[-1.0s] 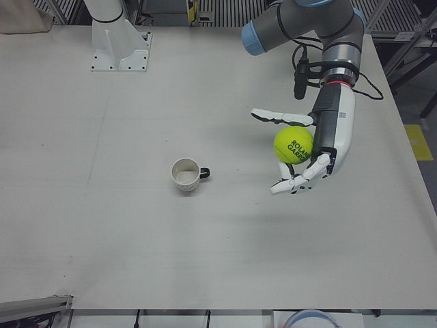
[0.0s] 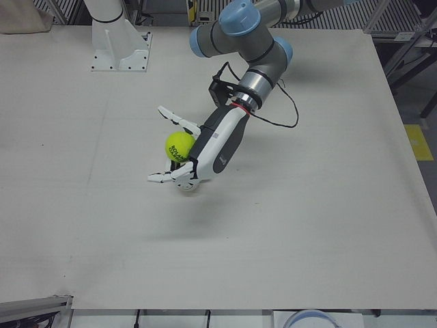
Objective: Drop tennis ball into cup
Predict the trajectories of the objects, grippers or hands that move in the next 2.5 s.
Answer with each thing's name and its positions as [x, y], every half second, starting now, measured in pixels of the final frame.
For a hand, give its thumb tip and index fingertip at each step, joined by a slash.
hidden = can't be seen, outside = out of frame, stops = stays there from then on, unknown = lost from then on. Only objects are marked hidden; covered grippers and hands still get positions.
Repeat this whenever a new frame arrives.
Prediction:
yellow tennis ball: [180, 147] [165, 146] [170, 148] [178, 151] [181, 161] [184, 170]
five-fingered robot hand: [159, 108]/[148, 178] [148, 110]/[137, 180] [151, 119]/[146, 186] [156, 129]/[160, 194] [151, 126]/[164, 205] [146, 123]/[168, 216]

